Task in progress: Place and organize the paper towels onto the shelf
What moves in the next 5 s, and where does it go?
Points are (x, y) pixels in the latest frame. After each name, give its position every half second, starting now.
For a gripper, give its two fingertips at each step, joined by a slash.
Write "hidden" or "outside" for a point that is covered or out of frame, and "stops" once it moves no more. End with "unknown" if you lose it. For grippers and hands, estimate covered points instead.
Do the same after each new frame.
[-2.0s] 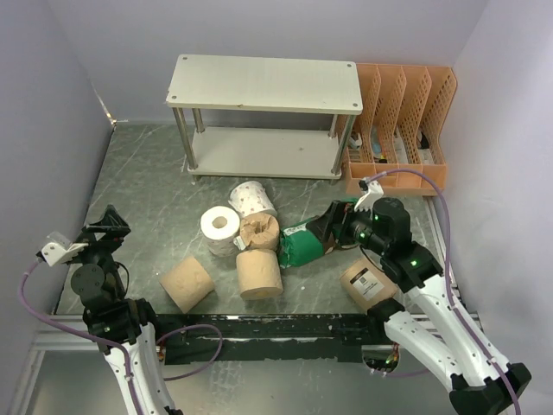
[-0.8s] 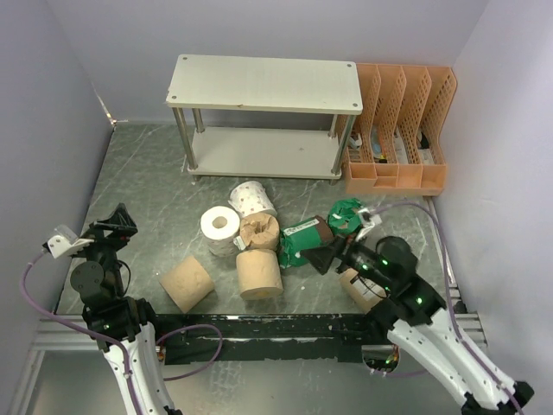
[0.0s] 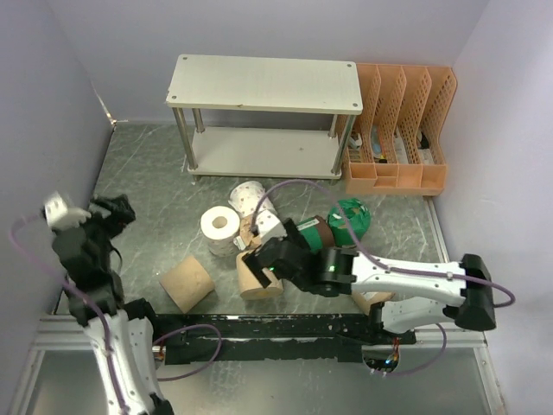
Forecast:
plain brown paper roll: (259, 274) (259, 274) (257, 272) (257, 271) (252, 275) (228, 229) (268, 182) (300, 147) (307, 142) stops
robot's left gripper: (99, 211)/(124, 194) (60, 166)/(103, 167) (59, 195)/(102, 192) (66, 199)/(105, 197) (68, 201)/(106, 199) (69, 201)/(107, 198) (71, 202)/(108, 199) (69, 207)/(107, 205) (68, 209)/(105, 206) (68, 210)/(105, 207) (71, 195)/(108, 195)
robot's right gripper: (258, 263)/(285, 240) (245, 290)/(265, 259) (261, 298)/(272, 268) (259, 286)/(262, 278) (254, 283)/(255, 281) (242, 235)/(244, 233) (315, 140)/(316, 142) (314, 150)/(315, 152) (318, 144)/(319, 147) (320, 128)/(331, 151) (226, 215)/(253, 201)

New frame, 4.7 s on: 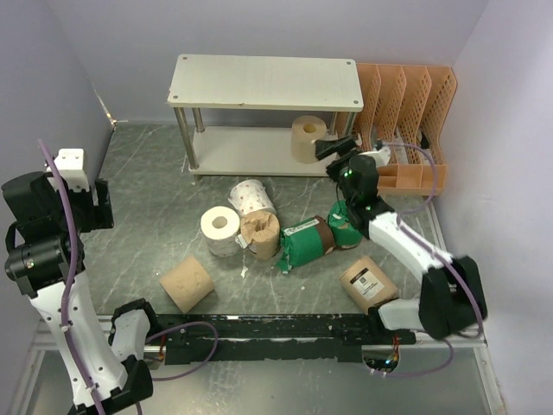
plain brown paper roll: (187, 284) (187, 284) (184, 284) (181, 285) (184, 277) (216, 219) (275, 156) (276, 148) (275, 141) (284, 139) (283, 139)
robot's left gripper: (70, 207)/(108, 205) (67, 183)/(106, 183) (73, 194)/(111, 193) (79, 201)/(115, 200) (81, 205)/(117, 204) (84, 213)/(117, 212) stops
robot's right gripper: (315, 142)/(331, 160) (218, 257)/(239, 233) (196, 285)/(212, 264) (188, 289)/(200, 270) (191, 285)/(192, 284) (203, 219)/(205, 216) (269, 168)/(270, 166) (264, 147)/(265, 145) (269, 145)/(270, 144) (278, 141)/(279, 139) (282, 139)/(286, 132)

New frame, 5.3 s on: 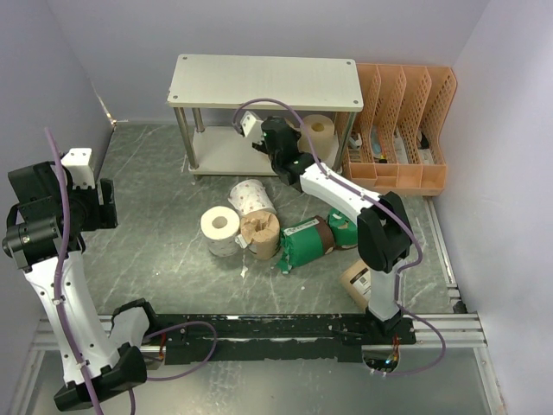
roll in crumpled brown wrapper: (259, 236) (259, 236) (259, 236) (259, 236) (259, 235) (259, 231) (262, 227) (271, 223) (268, 188) (254, 148) (248, 143)
robot's left gripper: (84, 212)/(117, 211) (92, 211)/(125, 211) (102, 210)/(134, 210) (99, 212)/(130, 211) (96, 212)/(128, 211) (96, 212)/(127, 210) (97, 212)/(128, 210) (97, 211)/(128, 209) (98, 211)/(128, 208) (98, 211)/(128, 208) (94, 209)/(124, 204)
robot's right gripper: (281, 139)/(289, 128) (258, 194)/(288, 175) (271, 230)/(294, 229) (223, 256)/(250, 232) (258, 255)/(276, 232) (254, 244)/(268, 225) (254, 229)/(255, 228) (268, 231)/(269, 229) (259, 200)/(261, 199) (244, 150)/(245, 149) (233, 141)/(233, 140)

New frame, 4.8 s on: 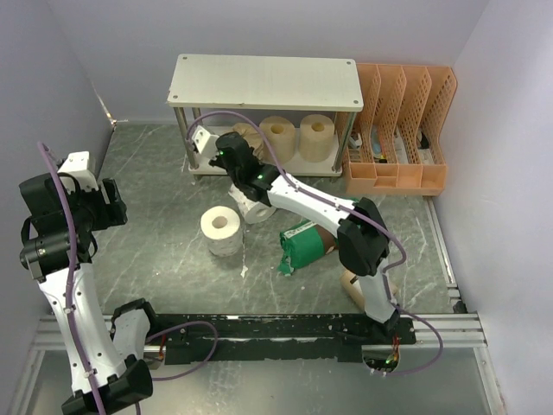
brown wrapped roll with white label: (369, 284) (369, 284) (369, 284) (369, 284) (369, 284) (369, 284) (369, 284) (369, 284) (360, 277) (336, 260) (251, 186)
robot's left gripper: (96, 209)/(126, 205) (85, 206)/(116, 201) (87, 204)/(118, 200) (171, 142)/(192, 158) (297, 232)/(303, 252) (335, 246)/(342, 265) (346, 268)/(353, 287) (346, 272)/(354, 290) (358, 283)/(359, 284) (330, 260)/(330, 262) (242, 181)/(243, 183)
robot's right gripper: (235, 146)/(236, 145) (240, 136)/(241, 134) (234, 159)/(256, 135) (302, 161)/(343, 153) (400, 163)/(434, 182) (385, 172)/(421, 189) (417, 173)/(451, 192) (438, 176)/(473, 195) (446, 185)/(481, 202) (447, 191)/(480, 208) (429, 187)/(461, 198)

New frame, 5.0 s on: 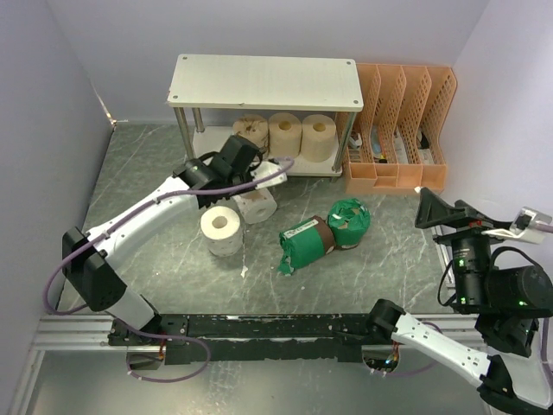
brown wrapped roll with white label: (245, 180) (212, 134) (214, 145) (217, 142) (222, 138) (222, 142) (223, 149) (218, 152) (216, 149) (211, 186) (211, 196)
robot's left gripper: (236, 177)/(236, 180) (215, 144)/(216, 146) (216, 154)/(217, 156) (218, 149)/(218, 152) (224, 146)/(224, 149) (227, 143)/(228, 146) (224, 159)/(225, 162) (219, 162)/(220, 164) (219, 157)/(222, 162) (220, 171)/(233, 200) (196, 211)/(200, 215)
robot's right gripper: (426, 187)/(459, 198) (406, 185)/(439, 193) (421, 193)/(451, 200) (393, 198)/(427, 202) (350, 204)/(387, 200) (359, 208)/(394, 205) (358, 212)/(394, 210) (358, 211)/(394, 210) (363, 211)/(398, 211) (362, 211)/(398, 210) (358, 212)/(392, 210)

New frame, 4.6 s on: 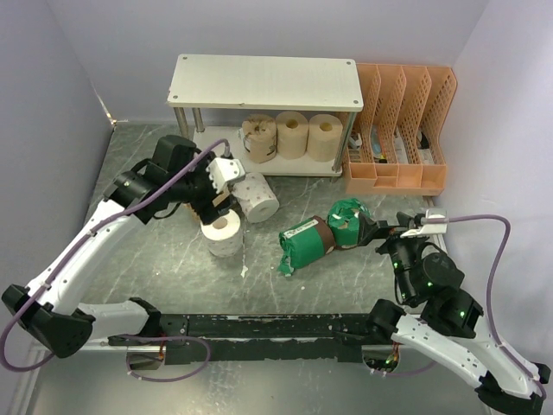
brown wrapped roll with white label: (210, 196) (211, 196) (213, 196) (213, 196) (213, 196) (213, 198) (213, 198) (212, 197) (215, 191) (217, 162) (218, 136)
robot's left gripper: (216, 184)/(228, 212) (199, 211)/(203, 214) (189, 198)/(206, 211) (183, 203)/(204, 214) (191, 211)/(212, 216) (177, 199)/(198, 195) (185, 207)/(204, 200) (197, 205)/(204, 201) (204, 192)/(204, 192) (208, 169)/(208, 170) (218, 146)/(218, 147)
robot's right gripper: (362, 211)/(398, 211) (356, 212)/(391, 210) (367, 212)/(403, 212) (365, 212)/(401, 211) (367, 212)/(402, 212) (370, 212)/(404, 213) (373, 212)/(407, 213) (373, 212)/(408, 213) (374, 212)/(408, 213) (376, 213)/(410, 214) (380, 213)/(413, 214)

